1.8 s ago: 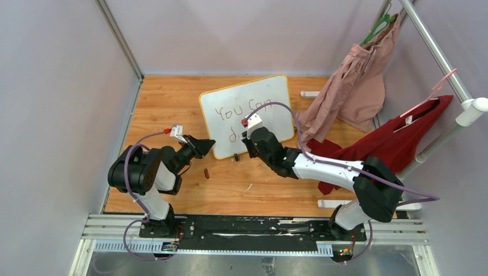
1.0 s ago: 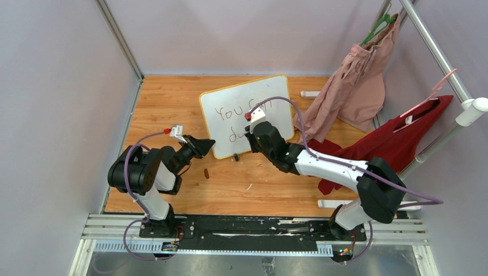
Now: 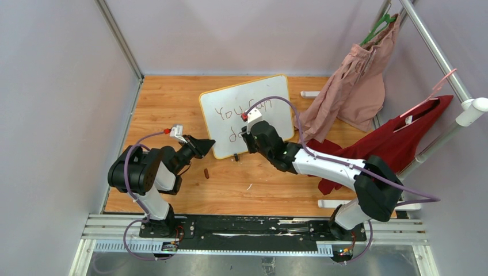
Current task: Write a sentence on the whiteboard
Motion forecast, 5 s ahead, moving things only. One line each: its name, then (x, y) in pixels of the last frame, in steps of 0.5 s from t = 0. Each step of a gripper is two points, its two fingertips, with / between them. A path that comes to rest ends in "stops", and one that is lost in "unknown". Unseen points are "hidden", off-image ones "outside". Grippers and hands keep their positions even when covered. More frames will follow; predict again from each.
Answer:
white marker pen: (246, 136) (255, 133) (268, 127) (259, 129) (259, 129) (258, 129) (258, 133) stops
robot's right gripper: (245, 138)/(247, 137) (251, 133)/(253, 132) (268, 125)/(270, 125) (260, 128)/(262, 127) (257, 128)/(258, 127) (257, 128)/(258, 128) (257, 132)/(258, 132) (259, 137)/(261, 136) (261, 136)/(263, 135) (256, 137)/(258, 136) (254, 135)/(256, 134)

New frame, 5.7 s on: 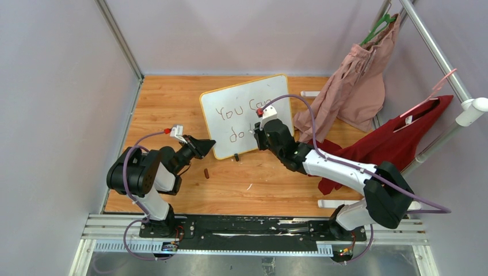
white marker pen: (257, 134) (260, 132) (262, 130) (262, 126) (262, 126) (264, 132) (265, 136) (264, 133) (264, 131) (266, 130) (268, 131)
robot's right gripper: (256, 134)/(258, 133) (259, 132)/(261, 131) (261, 129)/(263, 129) (261, 125)/(263, 124) (261, 125)/(263, 124) (262, 132)/(264, 132) (263, 136)/(265, 136) (262, 132)/(264, 131) (262, 131)/(264, 130) (264, 129)/(266, 129) (267, 131)/(269, 131)

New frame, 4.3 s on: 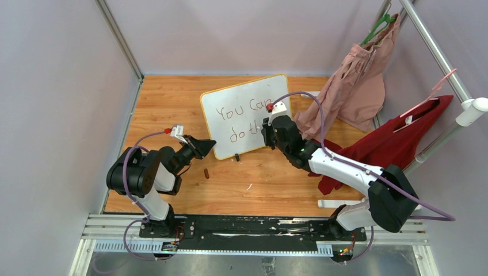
robot's right gripper: (263, 130)/(265, 129) (266, 129)/(268, 129) (268, 133)/(270, 133) (271, 130)/(273, 129) (271, 123)/(272, 122) (270, 124)/(272, 123) (270, 125)/(272, 125) (270, 125)/(272, 125) (272, 124)/(274, 123) (272, 128)/(274, 127) (271, 129)/(273, 129)

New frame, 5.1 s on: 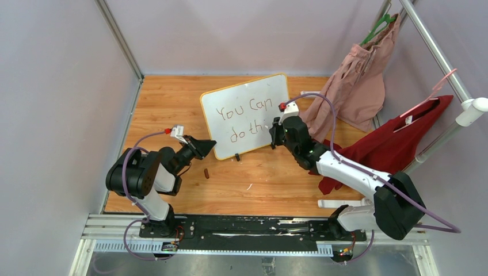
robot's right gripper: (271, 130)/(273, 129) (271, 130)/(273, 129) (270, 127)/(272, 127) (270, 128)/(272, 127) (272, 132)/(274, 131) (276, 128)/(278, 127) (277, 122)/(279, 121) (277, 123)/(279, 123) (276, 123)/(278, 122) (275, 122)/(277, 122) (272, 124)/(274, 124)

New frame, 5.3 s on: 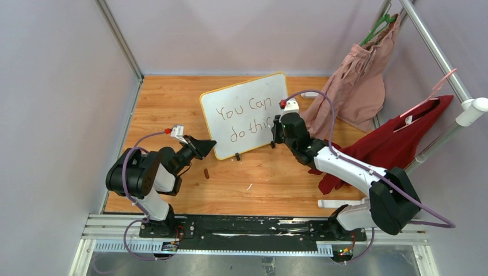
white marker pen: (275, 130) (278, 130) (278, 133) (276, 135) (278, 136) (285, 135) (289, 134) (288, 132) (288, 133) stops
robot's right gripper: (273, 129)/(275, 129) (276, 129)/(278, 129) (278, 131)/(280, 130) (275, 134)/(277, 134) (274, 135)/(276, 134) (290, 138)/(292, 137) (287, 133)/(289, 132) (287, 130)/(289, 130) (286, 132)/(288, 132) (284, 134)/(286, 134) (283, 133)/(285, 133)

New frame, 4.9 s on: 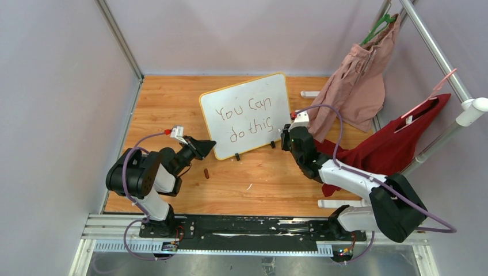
white marker pen: (284, 134) (284, 134) (285, 134) (288, 133) (283, 139) (279, 143) stops
robot's left gripper: (213, 141)/(215, 141) (213, 141)/(215, 141) (213, 141)/(215, 141) (208, 140)/(213, 140) (191, 134)/(201, 130) (171, 158)/(187, 145) (182, 172)/(201, 163) (194, 176)/(208, 172) (200, 174)/(209, 171) (201, 172)/(208, 170) (203, 171)/(209, 169)
robot's right gripper: (283, 134)/(285, 134) (282, 133)/(284, 133) (282, 134)/(284, 134) (288, 132)/(290, 132) (283, 141)/(285, 140) stops

